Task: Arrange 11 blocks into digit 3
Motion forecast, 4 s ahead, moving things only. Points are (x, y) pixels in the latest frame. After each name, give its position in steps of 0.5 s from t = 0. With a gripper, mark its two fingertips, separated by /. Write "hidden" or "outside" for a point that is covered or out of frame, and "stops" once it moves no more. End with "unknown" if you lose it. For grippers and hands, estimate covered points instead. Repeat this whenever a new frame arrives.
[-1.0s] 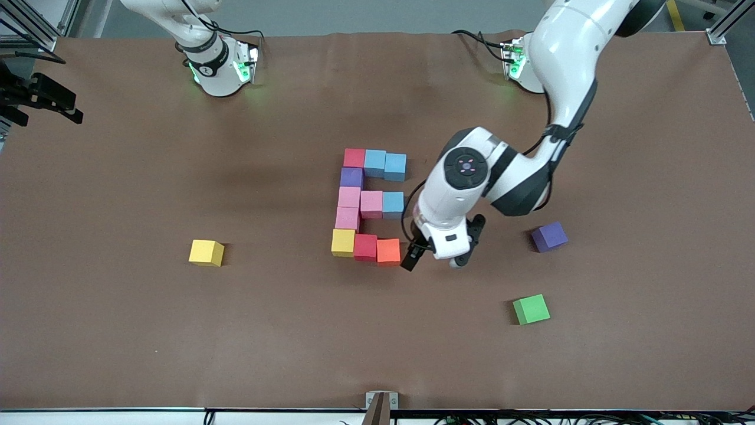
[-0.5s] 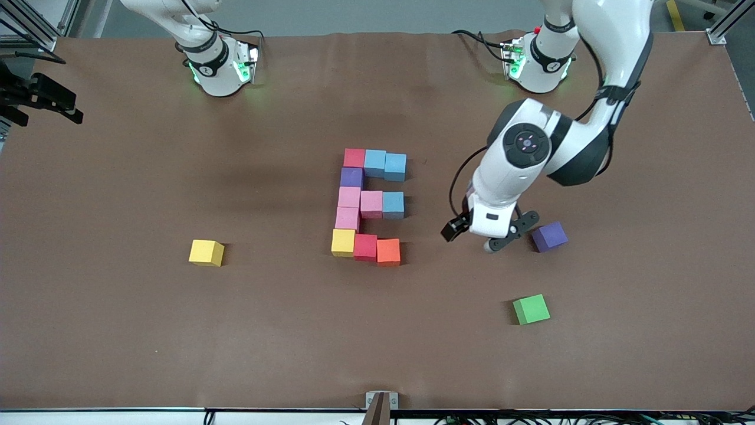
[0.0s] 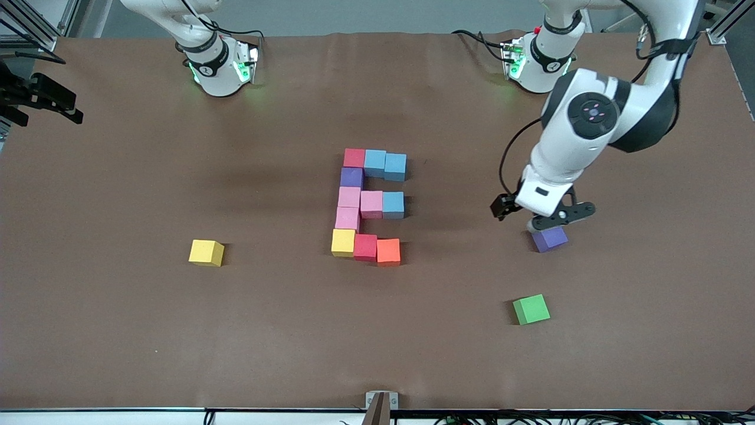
robot's left gripper: (499, 218)/(533, 208) (556, 207)/(597, 203) (600, 203)/(645, 200) (658, 187)/(709, 184) (666, 171)/(720, 170) (674, 165)/(730, 164) stops

